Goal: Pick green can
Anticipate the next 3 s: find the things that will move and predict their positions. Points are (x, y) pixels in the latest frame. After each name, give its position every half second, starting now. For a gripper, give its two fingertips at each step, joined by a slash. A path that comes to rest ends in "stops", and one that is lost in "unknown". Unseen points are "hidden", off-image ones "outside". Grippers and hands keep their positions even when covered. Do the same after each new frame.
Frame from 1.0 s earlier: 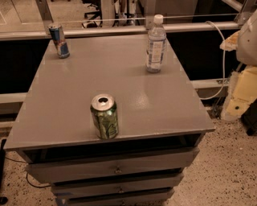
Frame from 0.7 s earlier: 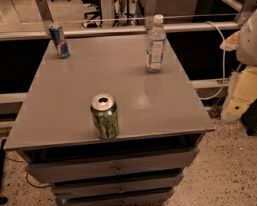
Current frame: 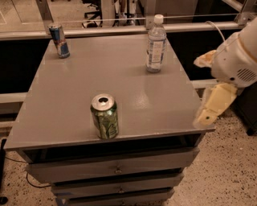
green soda can: (105, 117) (105, 117) (105, 117) (105, 117) (105, 117) (105, 112) (111, 102)
robot gripper: (195, 62)/(198, 125) (163, 77)/(163, 133) (135, 84)/(135, 136) (116, 86)/(115, 140) (101, 90)/(99, 142) (99, 97)/(93, 126) (103, 87)/(98, 111)

